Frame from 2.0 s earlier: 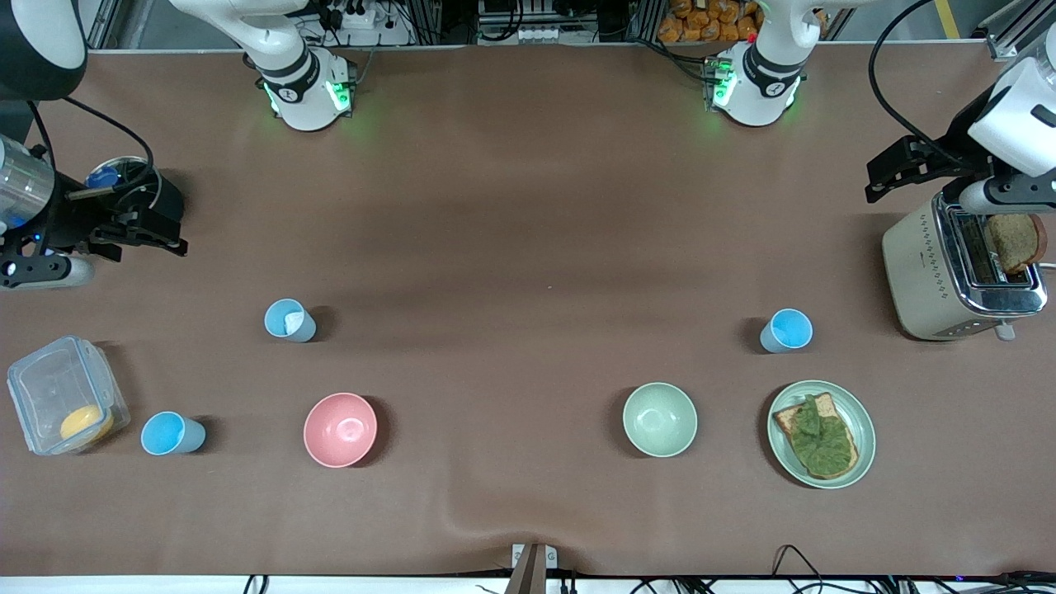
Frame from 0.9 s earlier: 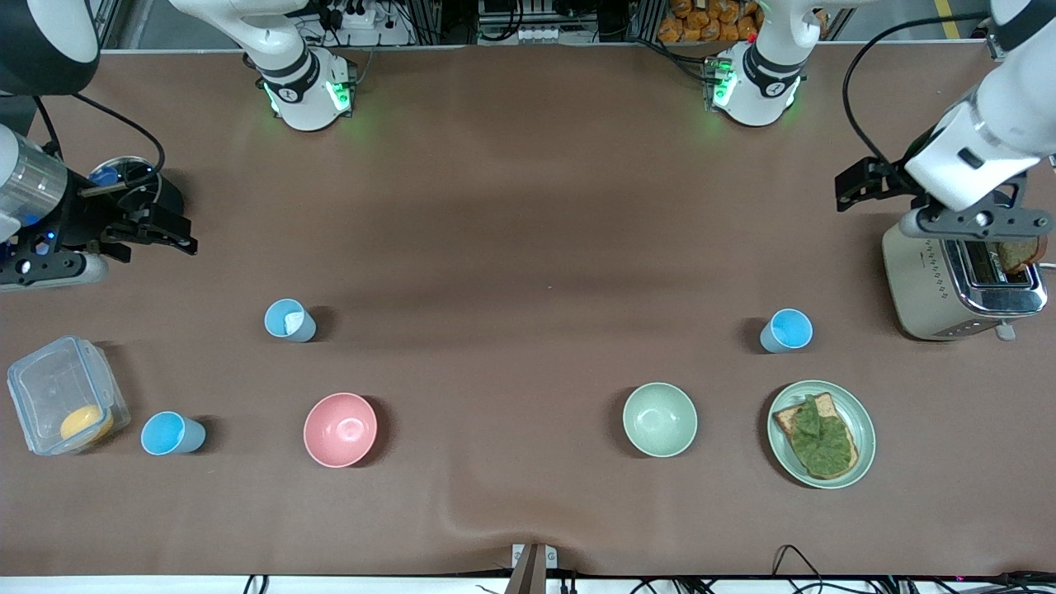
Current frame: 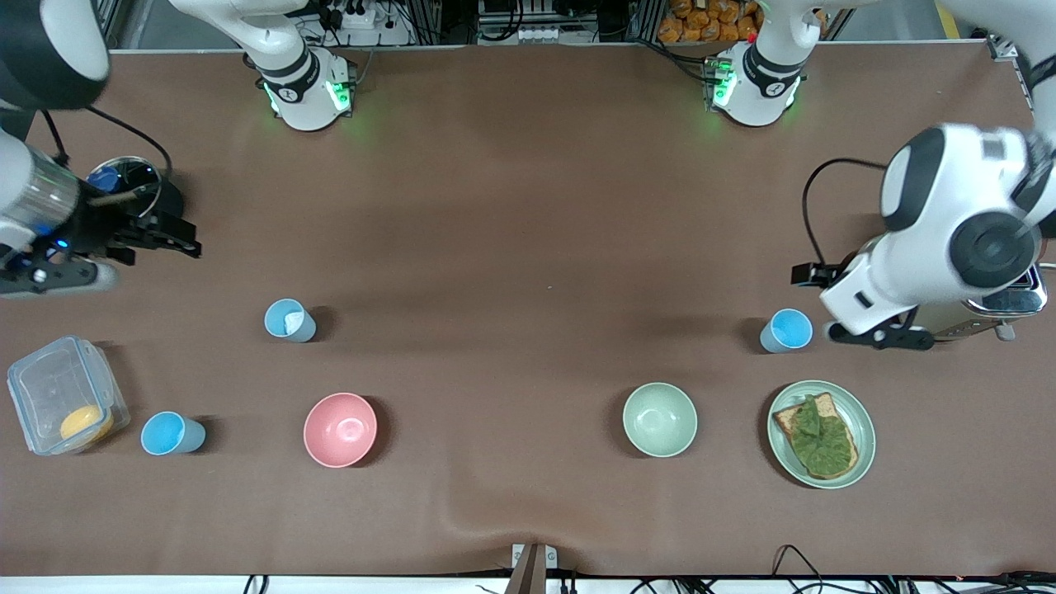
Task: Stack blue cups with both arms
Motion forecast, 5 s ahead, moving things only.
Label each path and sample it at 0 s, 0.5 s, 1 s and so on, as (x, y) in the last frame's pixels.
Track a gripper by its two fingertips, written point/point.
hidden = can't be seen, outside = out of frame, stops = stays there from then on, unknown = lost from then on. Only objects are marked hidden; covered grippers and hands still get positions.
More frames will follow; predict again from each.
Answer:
pale blue cup: (289, 320) (289, 320) (291, 321) (293, 322) (292, 323) (289, 325) hidden hidden hidden (520, 284) (520, 284)
robot's left gripper: (803, 281)/(862, 285) (792, 307)/(845, 310) (783, 319)/(833, 322) (775, 322)/(823, 324) (776, 322)/(822, 324) (782, 324)/(829, 326) (781, 326)/(827, 327) (779, 330)/(808, 331) (790, 332)/(792, 332) stops
robot's right gripper: (138, 259)/(198, 252) (226, 312)/(280, 303) (256, 324)/(304, 317) (280, 315)/(325, 311) (298, 320)/(314, 317) (297, 324)/(298, 324) (334, 305)/(336, 305) (448, 270)/(450, 271) (522, 269)/(523, 269) (530, 277)/(531, 277) (530, 279)/(531, 279)

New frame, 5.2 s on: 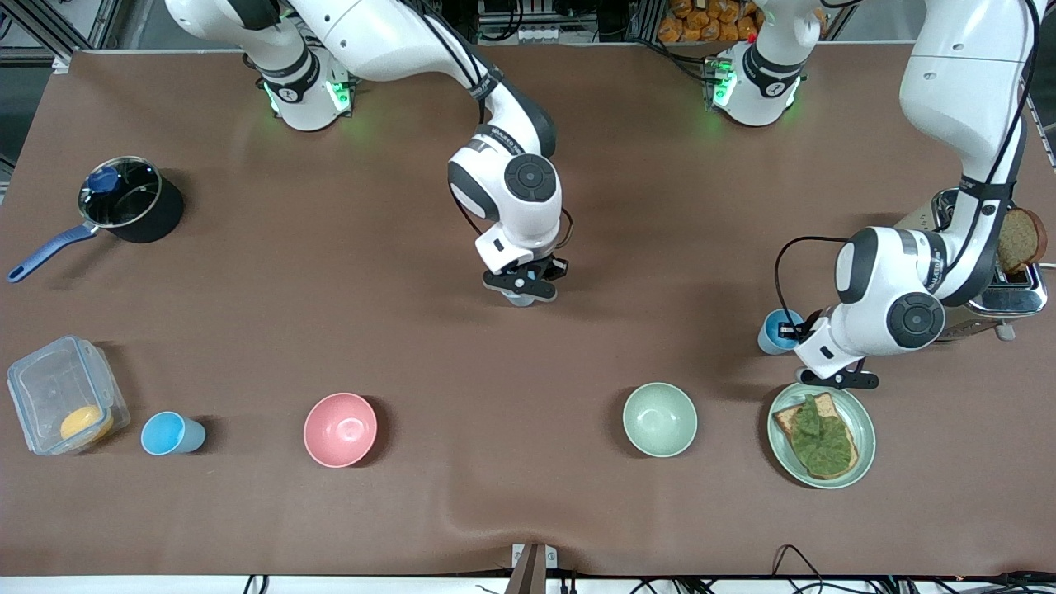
bright blue cup: (780, 332) (747, 318) (665, 281) (577, 254) (535, 257) (521, 260) (517, 266) (519, 276) stops
robot's left gripper: (794, 335)/(795, 336) (761, 322)/(763, 323) (679, 285)/(681, 285) (594, 258)/(595, 258) (547, 252)/(549, 252) (539, 259)/(541, 259) (531, 265)/(533, 265) (519, 277)/(552, 275) (600, 324)/(653, 314) (723, 323)/(784, 314) (844, 262)/(911, 251)
robot's right gripper: (525, 279)/(535, 281) (504, 283)/(547, 293) (418, 303)/(469, 311) (287, 327)/(343, 323) (197, 306)/(257, 304) (148, 280)/(211, 279) (88, 269)/(149, 266) (91, 239)/(153, 236) stops

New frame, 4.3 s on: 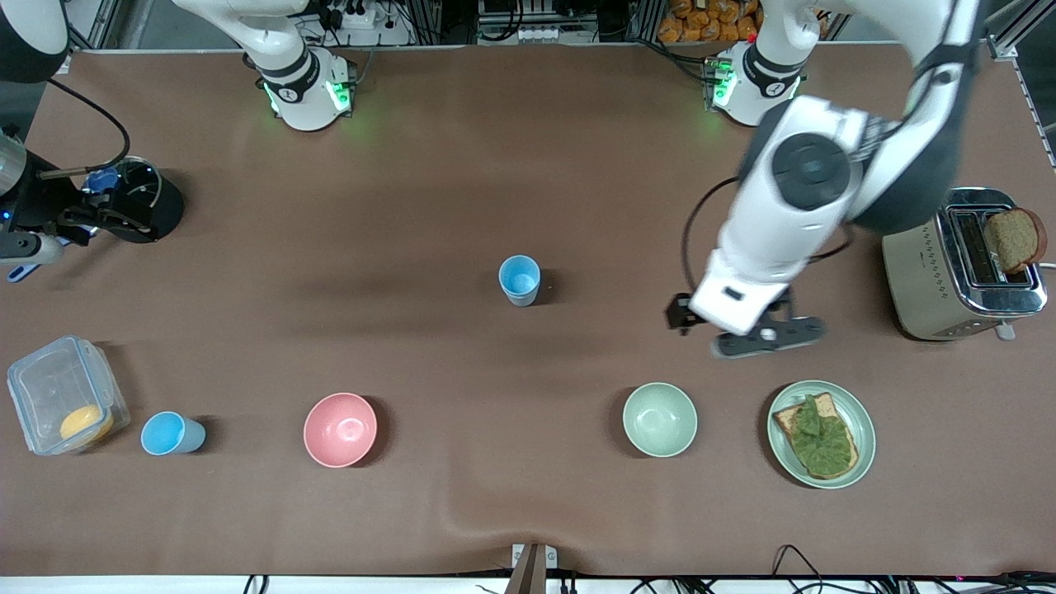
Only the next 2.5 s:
robot's left gripper: (687, 330)/(745, 319) (813, 286)/(879, 276) (904, 206)/(973, 201) (893, 199)/(963, 197) (896, 200)/(968, 198) (896, 207)/(966, 204)

